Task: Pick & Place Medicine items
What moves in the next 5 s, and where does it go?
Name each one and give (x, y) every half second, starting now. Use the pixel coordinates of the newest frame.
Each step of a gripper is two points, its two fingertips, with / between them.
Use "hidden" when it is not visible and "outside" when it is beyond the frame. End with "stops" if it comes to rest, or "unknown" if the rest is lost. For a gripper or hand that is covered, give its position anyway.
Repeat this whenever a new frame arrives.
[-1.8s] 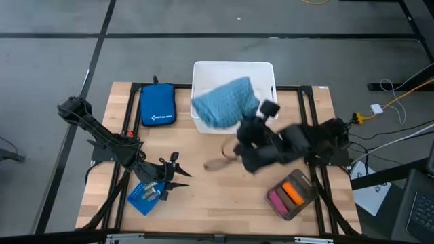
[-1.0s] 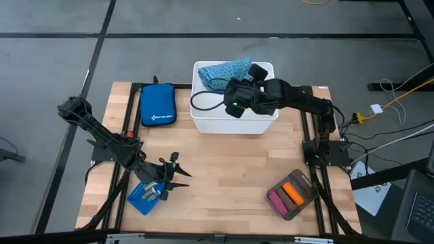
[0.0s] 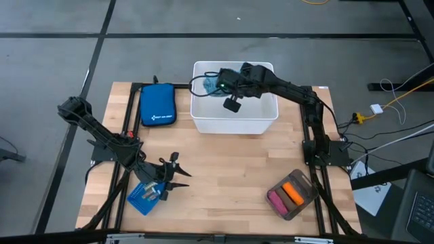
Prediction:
teal patterned fabric pouch: (229, 84) (232, 87) (234, 90) (236, 96) (236, 101) stops
robot's left gripper: (191, 177)/(189, 186) (191, 177)/(189, 185) (191, 177)/(189, 185) (192, 177)/(190, 186) (192, 177)/(190, 185) (192, 178)/(190, 186) (189, 180)/(188, 189) (183, 179)/(181, 188) (178, 167)/(177, 177) (165, 155)/(166, 164) (163, 164)/(160, 173)
robot's right gripper: (236, 87)/(236, 87) (237, 88)/(237, 88) (237, 89)/(237, 89) (233, 89)/(238, 80) (231, 91)/(238, 80) (221, 108)/(227, 97) (210, 130)/(211, 117) (214, 161)/(211, 144) (223, 182)/(214, 165) (237, 175)/(229, 161) (269, 170)/(262, 154)

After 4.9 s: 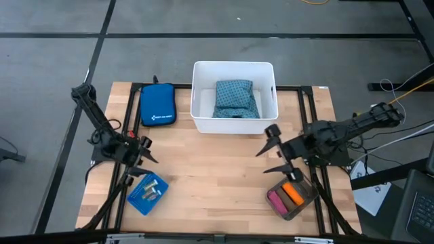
robot's left gripper: (160, 165)/(157, 175) (169, 163)/(166, 172) (174, 159)/(171, 167) (176, 157)/(173, 164) (176, 155)/(174, 162) (176, 150)/(174, 157) (172, 139)/(171, 146) (172, 135)/(171, 142) (172, 130)/(172, 138) stops
robot's right gripper: (263, 172)/(256, 157) (287, 164)/(280, 150) (291, 167)/(284, 154) (289, 166)/(282, 154) (280, 166)/(274, 154) (280, 166)/(274, 155) (278, 167)/(273, 156) stops

